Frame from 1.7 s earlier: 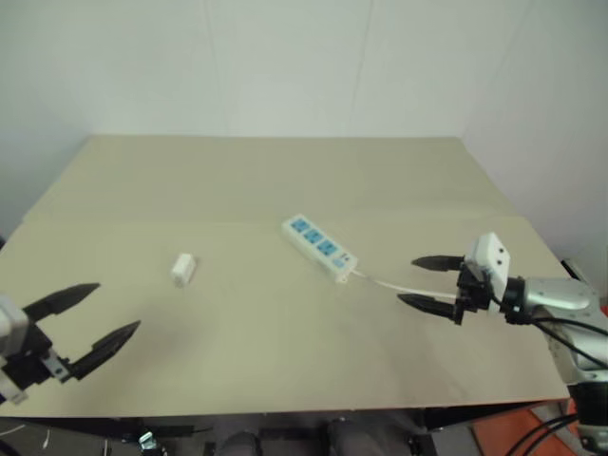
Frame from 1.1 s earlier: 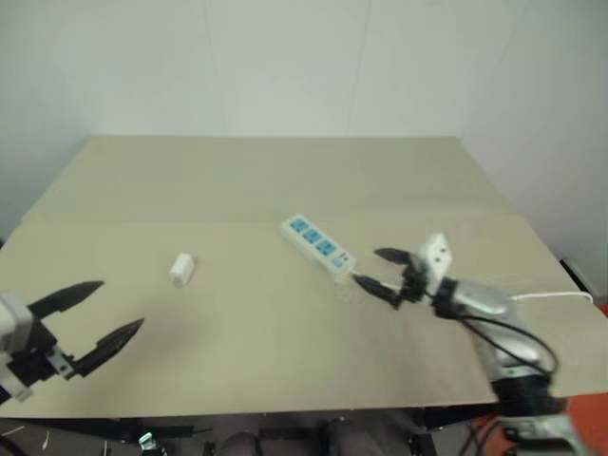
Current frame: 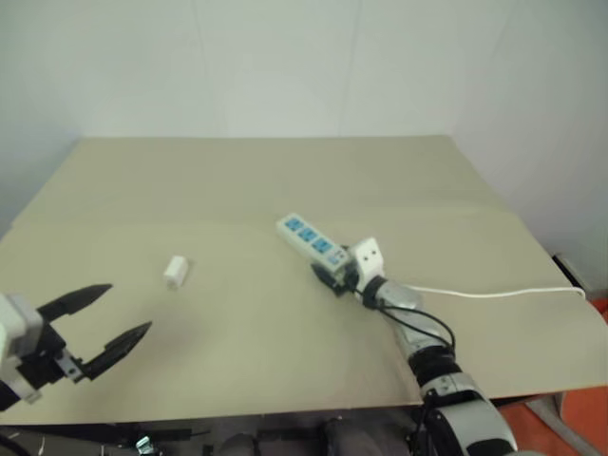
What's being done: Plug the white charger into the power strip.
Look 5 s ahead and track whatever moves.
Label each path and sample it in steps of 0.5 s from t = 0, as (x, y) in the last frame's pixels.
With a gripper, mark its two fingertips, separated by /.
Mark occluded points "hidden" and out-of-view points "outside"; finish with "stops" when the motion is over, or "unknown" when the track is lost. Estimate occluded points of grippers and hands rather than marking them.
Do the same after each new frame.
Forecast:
white power strip with blue sockets: (313, 245) (302, 255) (290, 274) (273, 319) (268, 320) (268, 319) (269, 317) (270, 313) stops
white charger: (176, 272) (173, 273) (170, 273) (171, 273) (171, 273) (170, 273) (172, 272) (173, 274) (173, 288) (173, 301) (170, 308)
left gripper: (113, 285)/(152, 322) (111, 268)/(150, 307) (108, 241)/(147, 280) (109, 192)/(151, 213) (138, 216)/(179, 209) (150, 251)/(190, 242) (153, 263)/(192, 258) (159, 273)/(194, 272) (162, 286)/(188, 290) (165, 298)/(182, 308) (162, 301)/(183, 319)
right gripper: (335, 246)/(311, 263) (328, 252)/(307, 275) (319, 265)/(302, 295) (300, 298)/(295, 336) (295, 298)/(290, 336) (295, 297)/(289, 335) (297, 296)/(290, 334) stops

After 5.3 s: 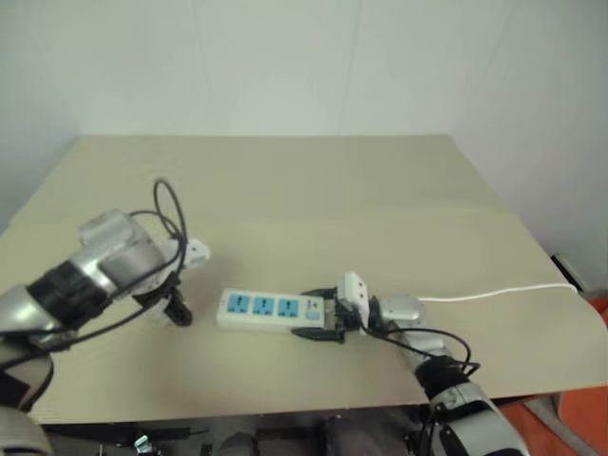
white charger: (168, 311) (168, 313) (169, 313) (170, 312) (172, 310) (180, 301) (217, 250) (254, 200) (275, 201) (275, 249) (275, 289)
left gripper: (158, 298)/(187, 325) (160, 291)/(180, 319) (166, 293)/(180, 324) (169, 300)/(177, 335) (172, 301)/(180, 331) (183, 294)/(192, 312) (218, 239)/(229, 255) (254, 184)/(267, 197) (274, 183)/(289, 196) (278, 231)/(289, 248) (282, 271)/(288, 292)

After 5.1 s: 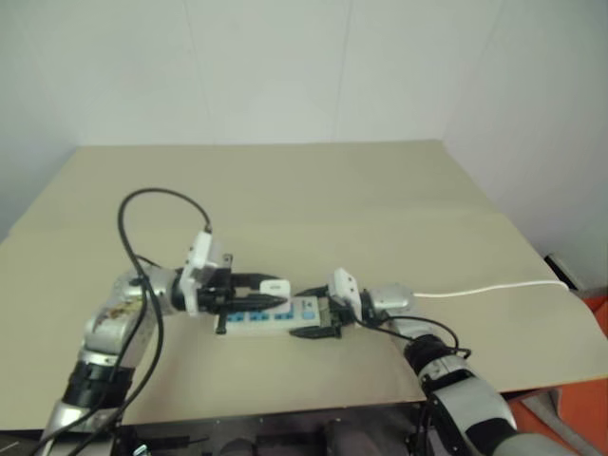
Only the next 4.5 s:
white power strip with blue sockets: (267, 317) (267, 317) (267, 317) (268, 317) (269, 317) (269, 318) (269, 318) (271, 317) (278, 316) (280, 316)
white charger: (275, 296) (282, 305) (281, 304) (287, 306) (286, 309) (285, 311) (285, 311) (288, 311) (295, 311) (296, 311)
left gripper: (283, 279)/(288, 300) (289, 289)/(295, 309) (287, 289)/(293, 307) (293, 291)/(298, 308) (292, 294)/(297, 313) (290, 297)/(295, 315) (276, 284)/(277, 327) (234, 256)/(239, 300) (195, 269)/(206, 313) (158, 282)/(173, 326)
right gripper: (294, 295)/(288, 333) (294, 295)/(288, 333) (294, 295)/(288, 333) (295, 295)/(290, 333) (295, 296)/(290, 333) (295, 297)/(289, 333) (296, 297)/(289, 334) (297, 296)/(292, 338) (342, 288)/(338, 329) (392, 276)/(389, 314)

